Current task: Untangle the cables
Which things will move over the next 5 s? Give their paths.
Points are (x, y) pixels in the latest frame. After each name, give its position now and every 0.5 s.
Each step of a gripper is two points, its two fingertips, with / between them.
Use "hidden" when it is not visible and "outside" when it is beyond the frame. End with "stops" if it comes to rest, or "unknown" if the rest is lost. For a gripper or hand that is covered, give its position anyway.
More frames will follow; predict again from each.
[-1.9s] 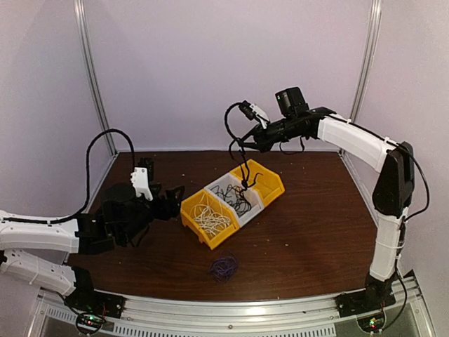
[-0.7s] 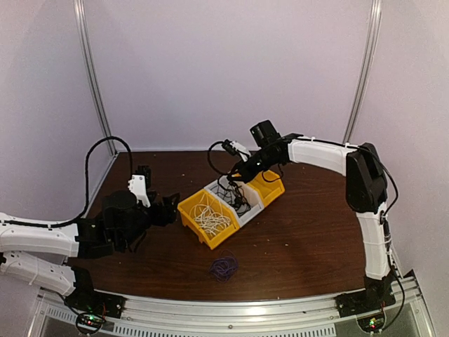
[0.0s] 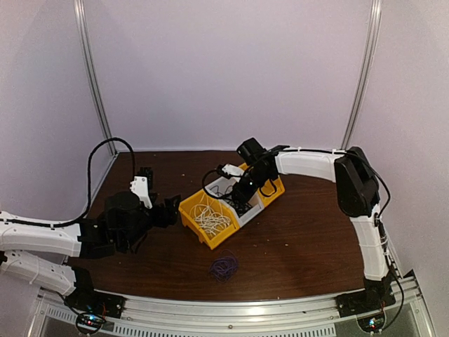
black cable: (238, 202) (237, 200) (236, 199) (230, 206) (213, 217) (205, 220) stops
black cable: (233, 199) (233, 199) (233, 199) (227, 205) (211, 216) (203, 220) stops
row of yellow and grey bins: (232, 203) (232, 203) (232, 203) (228, 207) (214, 215) (206, 219) stops
white cable: (210, 218) (211, 218) (212, 218) (201, 221) (178, 225) (167, 227) stops
purple cable: (224, 267) (224, 267) (224, 267) (224, 267) (224, 267) (224, 267) (224, 267) (227, 258) (231, 249) (235, 242) (239, 246)
thin dark cable: (224, 266) (224, 266) (224, 266) (224, 266) (224, 266) (224, 266) (224, 266) (227, 258) (231, 249) (234, 244) (239, 247)
robot's left gripper: (157, 195)/(180, 196) (156, 196)/(183, 201) (178, 210)/(200, 220) (178, 211)/(200, 219) (169, 213)/(191, 222) (160, 210)/(179, 217) (157, 212)/(176, 219) (156, 211)/(175, 218) (191, 209)/(205, 227) (242, 229)/(243, 233) (240, 245)/(241, 245)
robot's right gripper: (235, 198)/(235, 198) (244, 184)/(249, 179) (271, 168)/(278, 163) (268, 182)/(274, 178) (266, 205)/(272, 198) (244, 235)/(245, 224) (228, 259)/(227, 248) (224, 259)/(224, 258) (211, 218)/(211, 218) (222, 174)/(222, 174) (271, 80)/(271, 80)

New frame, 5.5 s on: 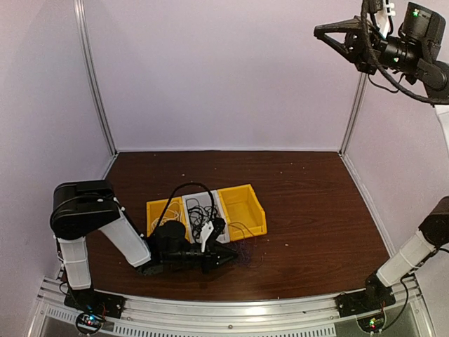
purple cable: (244, 250) (244, 251) (243, 252) (242, 246) (248, 223) (255, 173) (277, 133) (283, 99) (294, 107) (333, 115) (324, 144)
thin dark cable: (243, 251) (243, 253) (241, 253) (241, 253) (244, 238) (248, 221) (248, 214) (239, 207) (231, 222) (193, 265) (204, 244)
robot's left gripper: (236, 253)/(237, 256) (230, 244)/(232, 250) (215, 232)/(221, 240) (209, 225)/(220, 235) (241, 230)/(247, 239) (242, 238)/(242, 238) (235, 244)/(235, 245) (220, 252)/(220, 252) (203, 261)/(203, 262) (167, 272)/(167, 272) (186, 239)/(186, 239)
robot's right gripper: (314, 32)/(314, 32) (282, 154)/(284, 145) (260, 230)/(261, 218) (249, 220)/(249, 220) (248, 178)/(248, 178) (262, 116)/(262, 116) (298, 59)/(298, 59) (324, 7)/(324, 7) (339, 18)/(339, 18) (359, 59)/(359, 59) (340, 111)/(340, 111)

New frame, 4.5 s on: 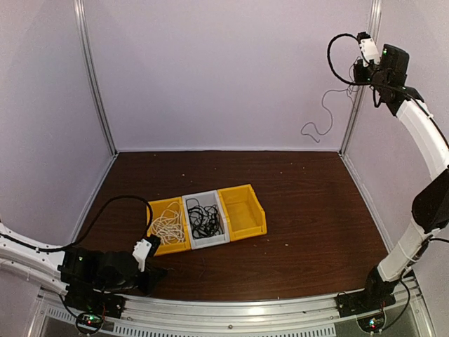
purple cable: (335, 116) (324, 146) (300, 195) (297, 201) (296, 202) (295, 203) (290, 160) (264, 138) (248, 168) (249, 164) (246, 173)
thin dark cable: (191, 268) (205, 243) (233, 207) (250, 200) (244, 209) (243, 216) stops
robot's left gripper: (166, 271)/(166, 271) (189, 236)/(190, 236) (229, 178)/(229, 178) (236, 164)/(236, 165) (234, 187)/(234, 187) (243, 206)/(245, 207) (229, 181)/(242, 189) (192, 171)/(207, 178) (167, 169)/(183, 174) (165, 174)/(181, 179) (162, 178)/(178, 182)
robot's right gripper: (358, 62)/(358, 62) (339, 114)/(339, 114) (324, 153)/(324, 153) (320, 164)/(320, 164) (319, 165)/(319, 165) (318, 166)/(318, 166) (310, 116)/(310, 116) (274, 81)/(274, 81) (257, 116)/(257, 116) (262, 83)/(262, 83) (252, 128)/(252, 128)

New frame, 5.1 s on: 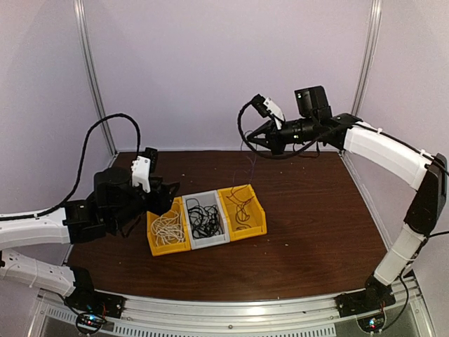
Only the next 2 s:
purple cable: (243, 183) (236, 207) (237, 212) (239, 208) (239, 208)
robot's left gripper: (162, 179)/(178, 184) (157, 181)/(174, 186) (150, 185)/(171, 189) (141, 179)/(163, 182) (121, 162)/(148, 165)
robot's right gripper: (248, 140)/(248, 140) (239, 189)/(239, 189) (239, 204)/(240, 202) (247, 181)/(254, 171) (304, 128)/(322, 121)

